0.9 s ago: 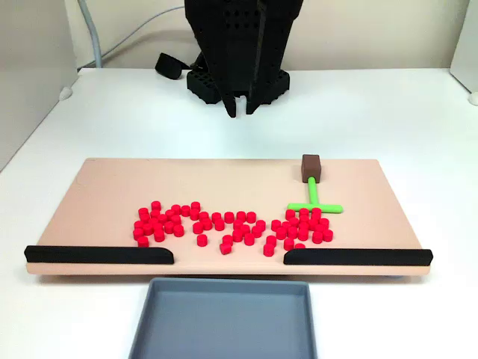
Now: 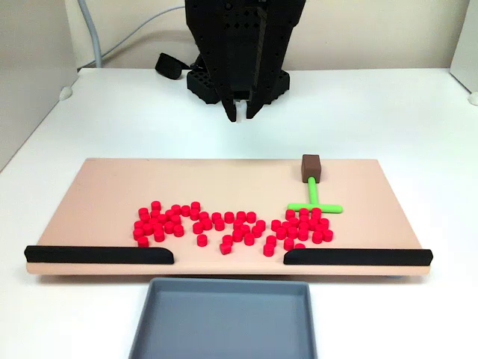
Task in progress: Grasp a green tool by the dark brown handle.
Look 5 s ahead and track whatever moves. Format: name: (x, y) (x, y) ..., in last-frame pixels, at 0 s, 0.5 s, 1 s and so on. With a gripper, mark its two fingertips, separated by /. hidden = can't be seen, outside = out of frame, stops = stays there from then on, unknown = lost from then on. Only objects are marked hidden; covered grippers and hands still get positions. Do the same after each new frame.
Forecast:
gripper: (239, 122)/(239, 122) (242, 122)/(242, 122) (244, 122)/(244, 122) (250, 122)/(250, 122) (268, 124)/(268, 124) (291, 122)/(292, 122) (298, 142)/(298, 142) (300, 145)/(317, 146) (296, 153)/(318, 154) (295, 165)/(317, 166) (297, 168)/(315, 169)

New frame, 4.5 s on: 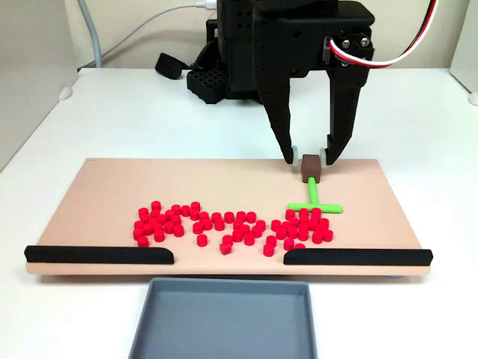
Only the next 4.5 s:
green T-shaped tool with brown handle: (313, 186) (312, 186) (312, 186) (313, 177) (293, 142) (252, 119) (231, 119) (227, 122) (227, 125) (226, 126)
gripper: (295, 165)/(317, 166) (297, 168)/(315, 169) (298, 168)/(314, 169) (301, 167)/(313, 168) (287, 127)/(299, 127) (241, 105)/(255, 105) (217, 106)/(231, 107) (216, 109)/(230, 109) stops

